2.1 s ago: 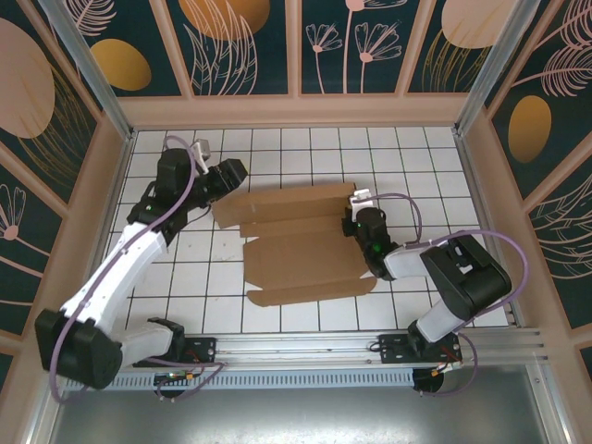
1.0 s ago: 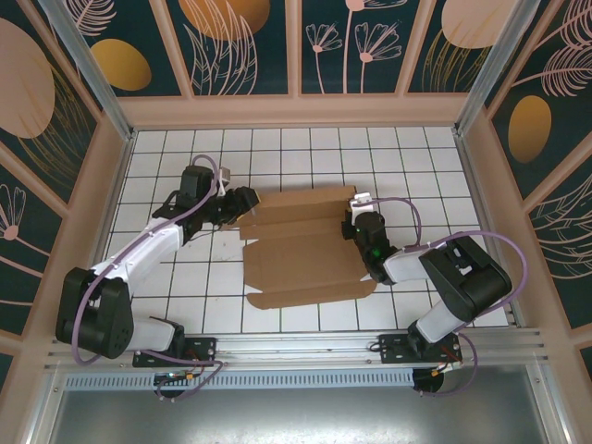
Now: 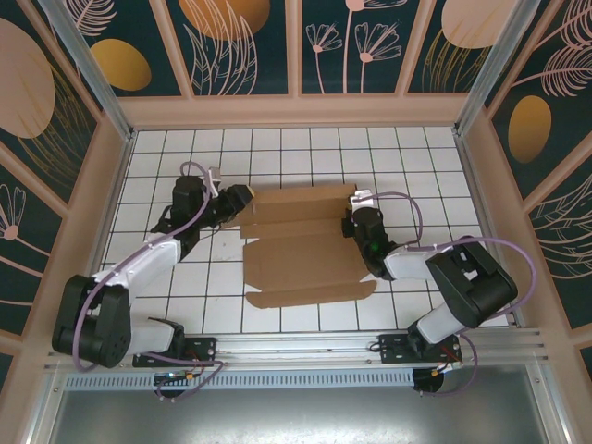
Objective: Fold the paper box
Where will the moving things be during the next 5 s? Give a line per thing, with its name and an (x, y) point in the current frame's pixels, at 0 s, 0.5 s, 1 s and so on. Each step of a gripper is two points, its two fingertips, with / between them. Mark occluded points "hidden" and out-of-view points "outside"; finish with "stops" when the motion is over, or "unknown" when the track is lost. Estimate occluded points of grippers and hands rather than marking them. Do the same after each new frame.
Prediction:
brown cardboard box: (300, 244) (300, 239) (300, 233) (300, 229) (299, 227) (298, 225) (298, 223) (297, 227) (297, 232) (298, 234) (301, 240)
robot's left gripper: (247, 199)/(253, 192) (238, 211)/(242, 210) (240, 220)/(252, 214) (240, 219)/(256, 213) (245, 208)/(255, 205) (253, 205)/(265, 203) (263, 200)/(275, 199) (258, 200)/(270, 200) (198, 172)/(214, 172) (185, 193)/(195, 188) (223, 196)/(231, 193)

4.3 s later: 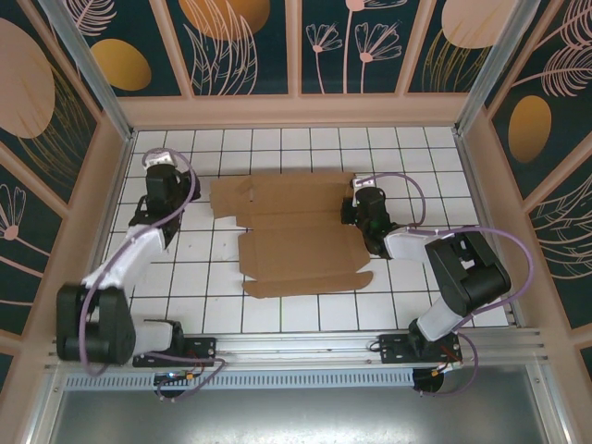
brown cardboard box: (297, 232) (300, 238) (302, 243) (303, 243) (302, 240) (302, 238) (305, 239) (305, 239) (304, 239) (301, 237) (298, 234)
robot's left gripper: (179, 179)/(191, 175) (208, 190)/(217, 186) (232, 199)/(240, 196) (228, 218)/(238, 213) (235, 219)/(248, 216) (236, 209)/(254, 208) (242, 207)/(259, 210) (245, 209)/(260, 215) (243, 214)/(260, 223) (240, 204)/(261, 215) (247, 196)/(261, 204)

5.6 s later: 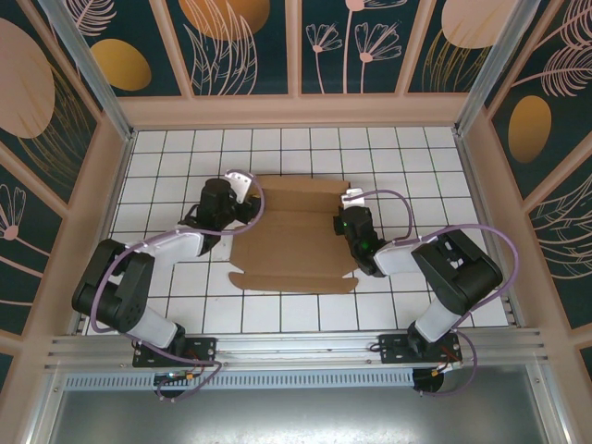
robot's left gripper: (240, 188)/(257, 196) (244, 186)/(254, 190) (238, 187)/(252, 190) (236, 199)/(250, 201) (238, 198)/(242, 199) (239, 195)/(242, 195) (240, 194)/(243, 194) (242, 192)/(245, 192) (233, 200)/(254, 198) (224, 193)/(251, 192) (236, 151)/(258, 149)

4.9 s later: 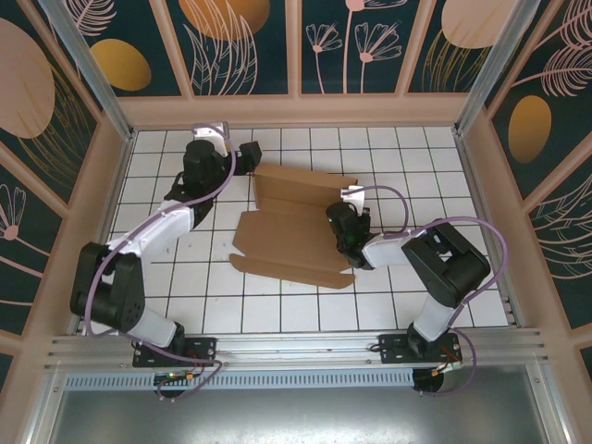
brown cardboard box: (297, 228) (297, 228) (296, 229) (296, 229) (297, 228) (297, 228) (304, 206) (311, 186) (306, 199) (301, 212) (298, 197)
robot's left gripper: (230, 145)/(254, 143) (247, 169)/(262, 167) (248, 171)/(260, 167) (248, 171)/(260, 167) (243, 172)/(260, 166) (216, 150)/(237, 142) (214, 153)/(232, 147) (201, 135)/(220, 129) (197, 143)/(216, 135) (200, 170)/(217, 162) (201, 196)/(218, 186)
robot's right gripper: (353, 202)/(355, 202) (352, 202)/(354, 202) (332, 191)/(355, 187) (350, 187)/(362, 188) (353, 181)/(368, 181) (307, 195)/(324, 175) (313, 165)/(320, 156) (338, 166)/(344, 164) (295, 229)/(309, 228) (328, 196)/(348, 191) (341, 201)/(347, 198)

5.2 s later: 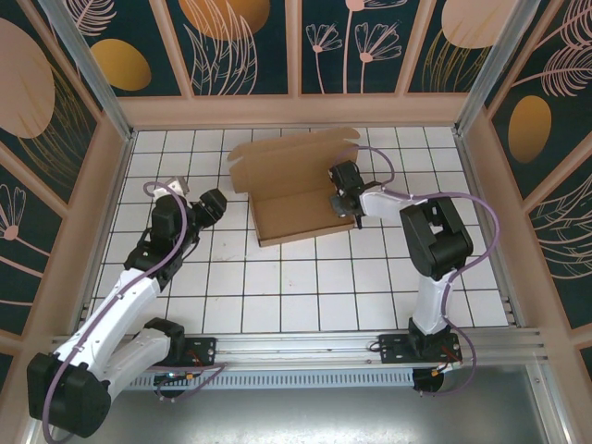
brown cardboard box: (296, 187) (294, 192) (295, 193) (295, 193) (295, 193) (295, 193) (291, 191) (285, 188) (283, 190) (282, 193) (282, 204)
robot's left gripper: (201, 203)/(218, 193) (199, 203)/(217, 192) (203, 196)/(224, 187) (208, 175)/(229, 174) (198, 176)/(221, 182) (220, 175)/(235, 185) (229, 172)/(229, 173) (230, 167)/(230, 167) (237, 165)/(237, 165) (234, 172)/(234, 172) (234, 185)/(234, 186)
robot's right gripper: (344, 203)/(348, 202) (346, 205)/(348, 203) (349, 202)/(365, 197) (354, 176)/(370, 166) (355, 158)/(370, 144) (349, 159)/(359, 147) (343, 161)/(344, 160) (337, 166)/(338, 166) (331, 166)/(335, 165) (323, 177)/(328, 176) (326, 191)/(330, 190)

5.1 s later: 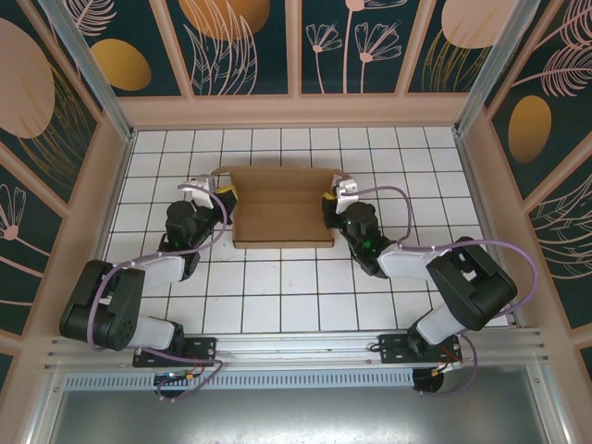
brown cardboard box: (282, 206) (280, 216) (281, 215) (281, 214) (286, 210) (298, 202) (305, 198) stops
robot's left gripper: (234, 187)/(234, 188) (231, 198)/(231, 198) (227, 205)/(227, 205) (228, 207)/(228, 207) (239, 206)/(239, 206) (238, 208)/(252, 206) (214, 208)/(228, 204) (226, 161)/(248, 158) (250, 190)/(268, 186) stops
robot's right gripper: (326, 194)/(331, 193) (326, 208)/(330, 207) (329, 221)/(334, 219) (341, 215)/(355, 212) (351, 190)/(364, 188) (316, 193)/(329, 190) (319, 197)/(332, 195) (321, 203)/(332, 200) (320, 201)/(335, 197) (355, 181)/(372, 186) (345, 191)/(355, 197)

